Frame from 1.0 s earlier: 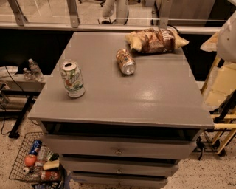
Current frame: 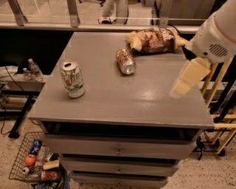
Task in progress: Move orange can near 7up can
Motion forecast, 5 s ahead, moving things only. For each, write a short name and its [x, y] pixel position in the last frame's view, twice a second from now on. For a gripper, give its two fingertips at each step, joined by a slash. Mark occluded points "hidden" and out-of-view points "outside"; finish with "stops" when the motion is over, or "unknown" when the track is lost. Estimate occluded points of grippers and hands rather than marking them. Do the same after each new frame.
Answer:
orange can: [126, 62] [126, 62] [126, 62] [126, 62] [126, 62] [126, 62] [126, 62] [124, 62] [118, 61] [115, 59] [113, 62]
robot gripper: [173, 96]/[185, 46] [144, 81]/[167, 35] [142, 82]/[166, 38] [124, 84]/[154, 49] [115, 78]/[152, 55] [109, 71]/[150, 57] [105, 66]/[145, 56] [105, 69]/[136, 63] [109, 70]/[128, 65] [110, 71]/[127, 64] [112, 76]/[124, 67]

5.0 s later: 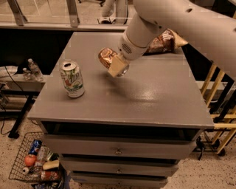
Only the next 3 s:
orange can: [113, 62] [105, 69] [101, 72] [98, 74] [97, 76] [97, 79] [97, 82]
robot gripper: [112, 76]/[124, 67] [107, 84]/[117, 74] [103, 88]/[113, 77] [102, 90]/[111, 78] [100, 91]/[110, 79] [100, 94]/[114, 75] [102, 99]/[120, 69]

